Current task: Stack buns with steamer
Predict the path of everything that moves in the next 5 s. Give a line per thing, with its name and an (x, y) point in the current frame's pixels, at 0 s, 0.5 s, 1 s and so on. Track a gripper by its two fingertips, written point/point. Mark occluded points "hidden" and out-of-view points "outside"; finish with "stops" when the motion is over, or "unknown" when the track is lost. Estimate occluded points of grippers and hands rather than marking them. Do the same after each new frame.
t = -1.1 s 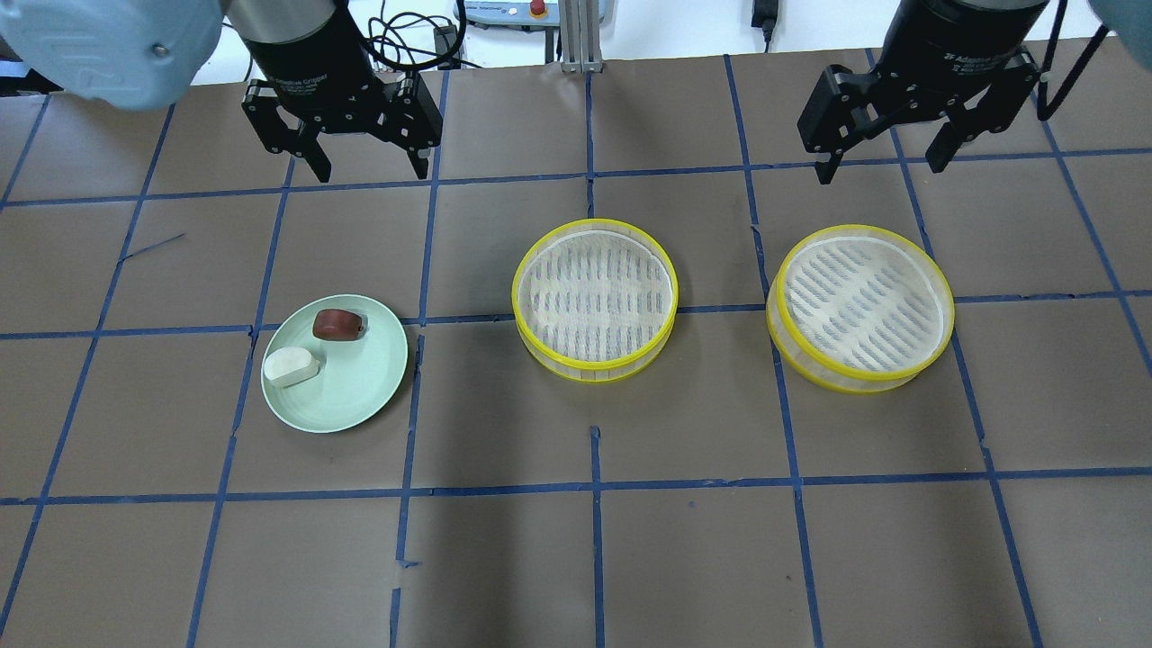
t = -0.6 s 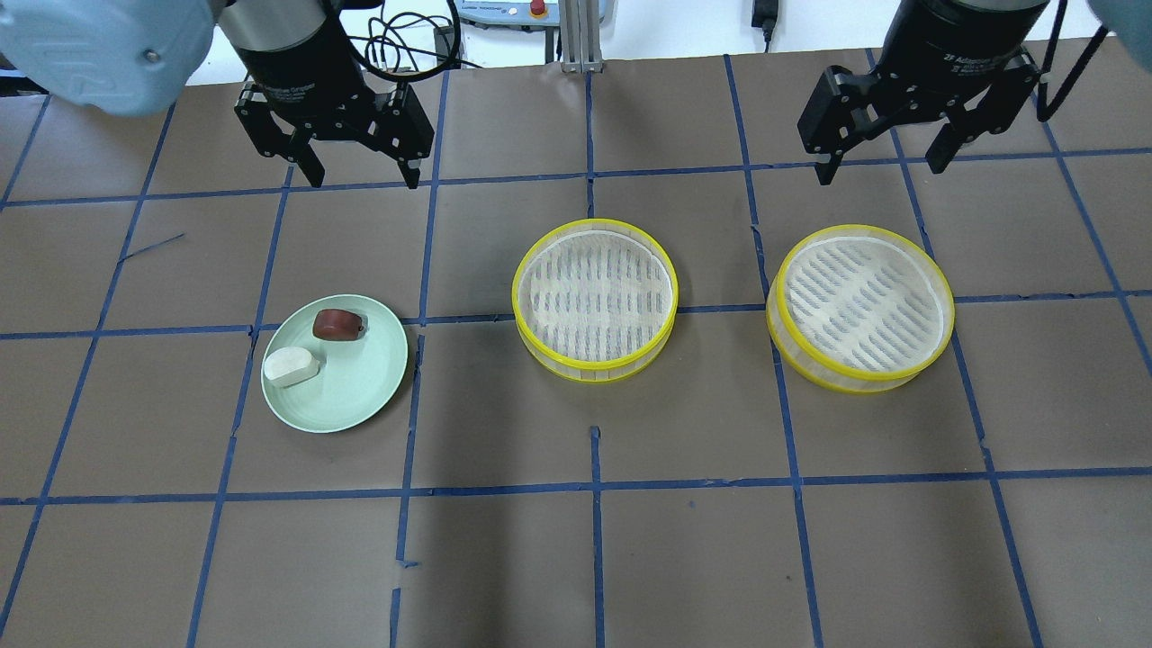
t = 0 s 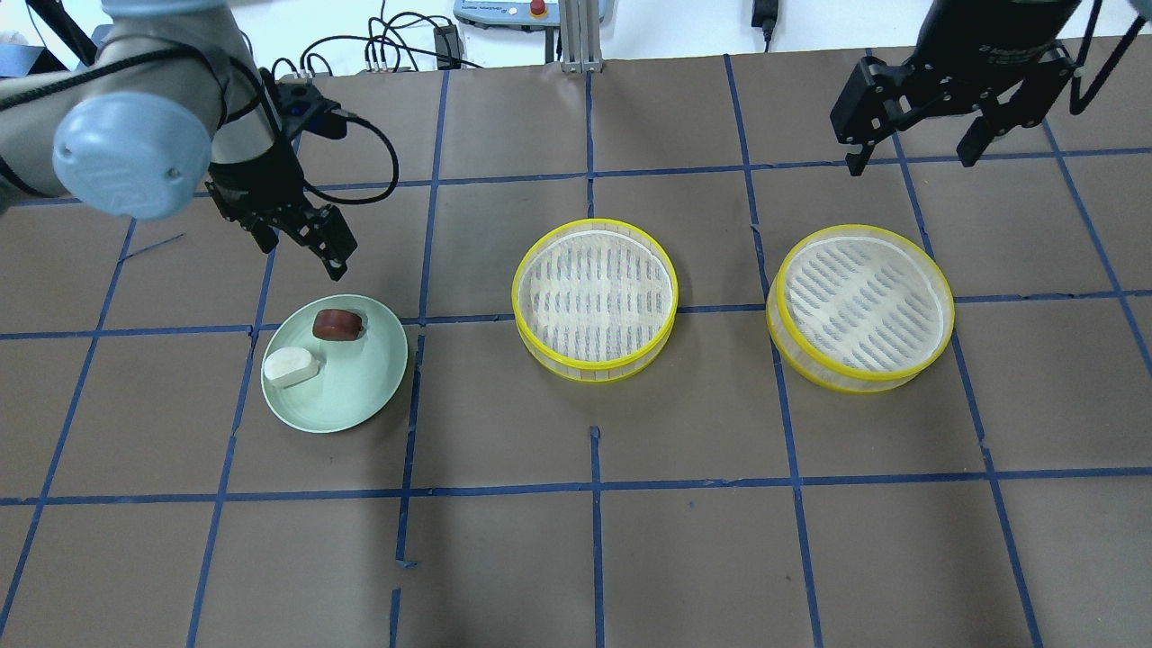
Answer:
white bun: (290, 365) (290, 365) (290, 365) (302, 357) (376, 332) (481, 299) (570, 277) (574, 313) (576, 331) stops
yellow-rimmed steamer tray: (860, 308) (860, 308) (860, 308) (860, 308) (860, 308) (860, 308) (862, 305) (874, 283) (856, 248) (759, 235) (637, 243)
robot's left gripper: (276, 251)/(339, 275) (254, 311)/(293, 348) (273, 356)/(302, 389) (290, 368)/(297, 375) (325, 328)/(329, 330) (496, 281)/(501, 281) (567, 273)/(585, 273) (508, 270)/(572, 270) (370, 281)/(423, 304) (299, 295)/(353, 320) (301, 314)/(359, 325)
robot's right gripper: (858, 168)/(960, 161) (959, 177)/(1052, 173) (959, 212)/(1038, 208) (942, 239)/(1017, 235) (914, 275)/(982, 272) (898, 297)/(963, 294) (912, 303)/(945, 301) (950, 293)/(957, 293) (950, 255)/(956, 255) (817, 220)/(824, 222) (693, 261)/(699, 263)

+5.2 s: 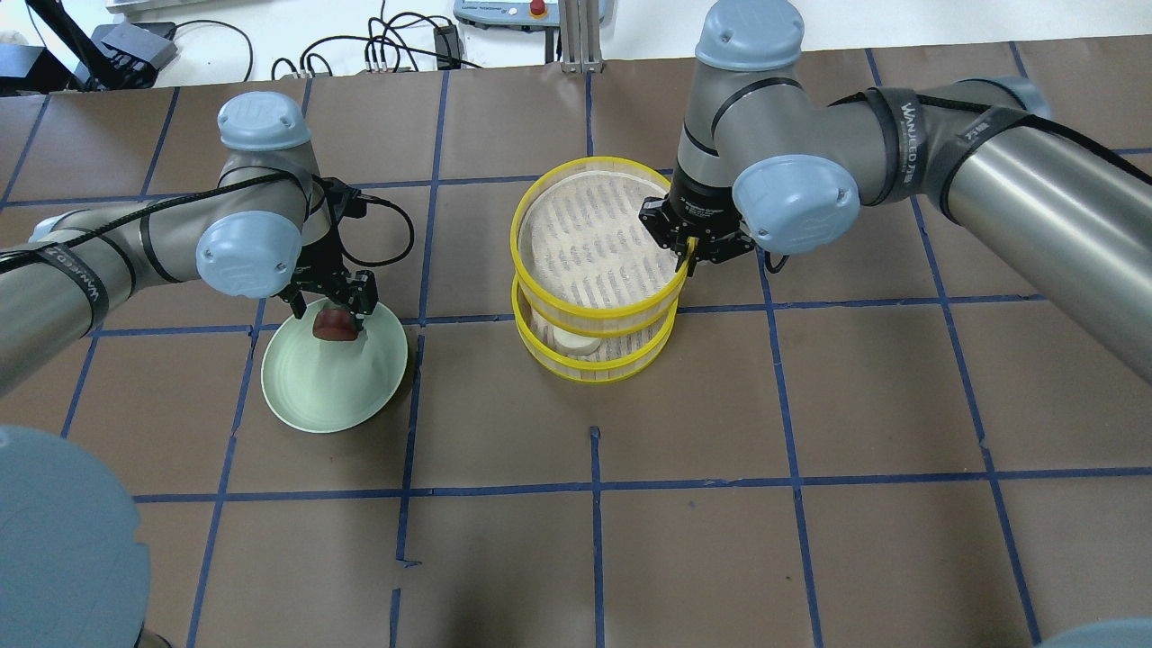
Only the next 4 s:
brown bun: (337, 324) (337, 325) (335, 319) (352, 291) (442, 274) (535, 259) (551, 304) (551, 292) (551, 292)
yellow-rimmed steamer tray: (599, 245) (591, 261) (591, 270) stops
robot's left gripper: (303, 316)/(359, 326) (318, 323)/(351, 329) (330, 322)/(335, 323) (348, 291)/(352, 292) (457, 252)/(462, 251) (533, 253)/(544, 248) (517, 236)/(573, 202) (441, 220)/(522, 192) (318, 227)/(409, 225)
robot's right gripper: (682, 267)/(689, 269) (670, 281)/(676, 283) (674, 287)/(680, 289) (673, 294)/(680, 295) (674, 297)/(682, 300) (711, 233)/(770, 247) (810, 183)/(895, 198) (835, 159)/(940, 165) (827, 163)/(932, 167)

